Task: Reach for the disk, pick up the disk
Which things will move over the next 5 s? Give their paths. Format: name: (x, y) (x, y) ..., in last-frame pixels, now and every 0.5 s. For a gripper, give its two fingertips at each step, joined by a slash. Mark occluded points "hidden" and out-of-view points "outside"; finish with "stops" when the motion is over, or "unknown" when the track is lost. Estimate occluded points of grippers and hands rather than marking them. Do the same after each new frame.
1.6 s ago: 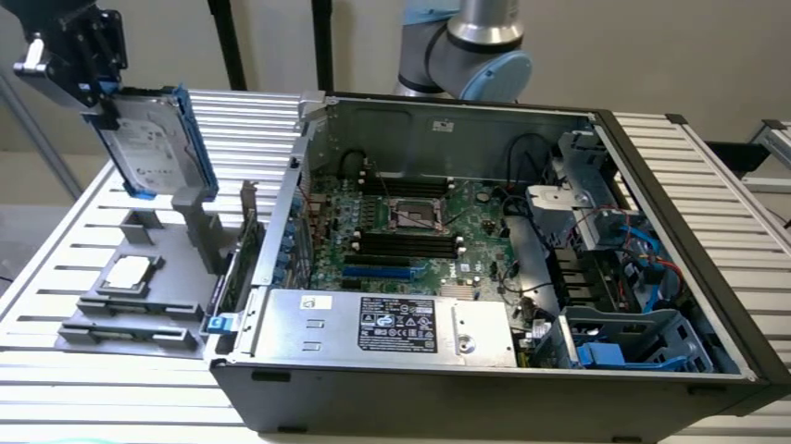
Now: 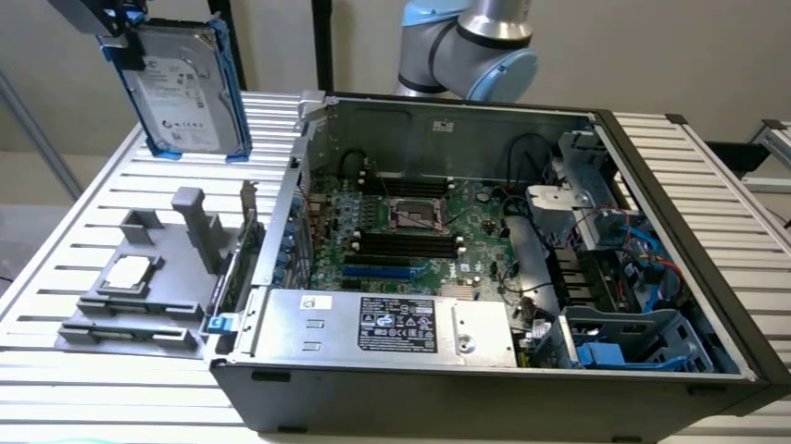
hard drive in blue caddy: (182, 90) (195, 74) (207, 63) (227, 60) (252, 61) (277, 64) (300, 69) (326, 75) (355, 79) (379, 83) (405, 88)
robot gripper: (129, 68)/(136, 62) (142, 47)/(150, 42) (155, 33)/(162, 30) (177, 28)/(184, 24) (205, 30)/(210, 26) (232, 34)/(237, 29) (255, 38)/(260, 33) (281, 43)/(285, 38) (313, 49)/(315, 43) (337, 55)/(338, 48) (364, 60)/(364, 53)

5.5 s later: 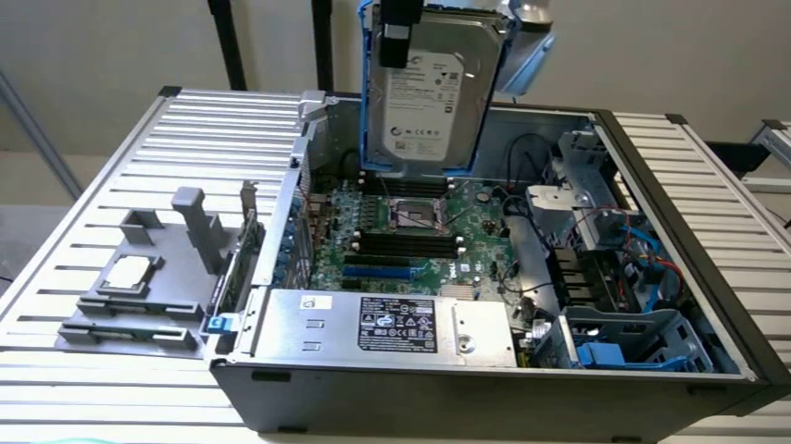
hard drive in blue caddy: (433, 92) (461, 98) (489, 104) (518, 110) (546, 116) (576, 126) (603, 137) (629, 149) (653, 162) (671, 175) (690, 188)
robot gripper: (393, 67)/(393, 58) (424, 73)/(422, 64) (454, 80)/(452, 71) (485, 87)/(481, 77) (515, 94)/(510, 84) (546, 106)/(539, 95) (575, 119)/(566, 107) (601, 132)/(591, 120) (627, 145)/(615, 132) (652, 158)/(640, 145) (678, 172)/(664, 158)

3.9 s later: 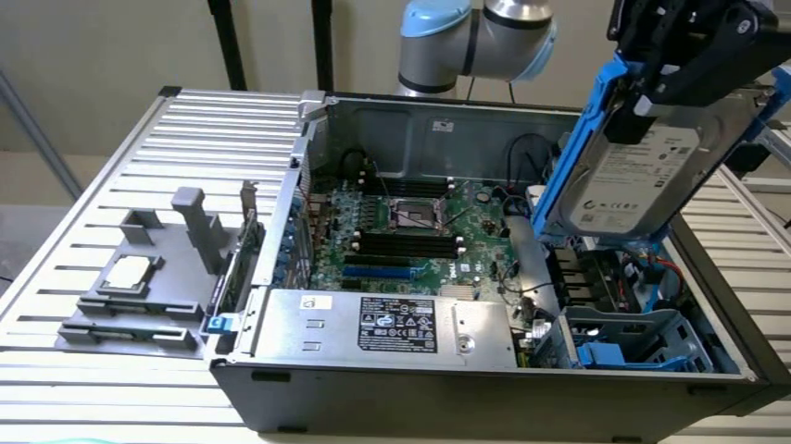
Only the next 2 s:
hard drive in blue caddy: (649, 159) (668, 172) (687, 185) (705, 199) (724, 212)
robot gripper: (622, 142)/(611, 130) (647, 156)/(635, 142) (673, 169)/(659, 155) (698, 183)/(684, 168) (724, 197)/(708, 181)

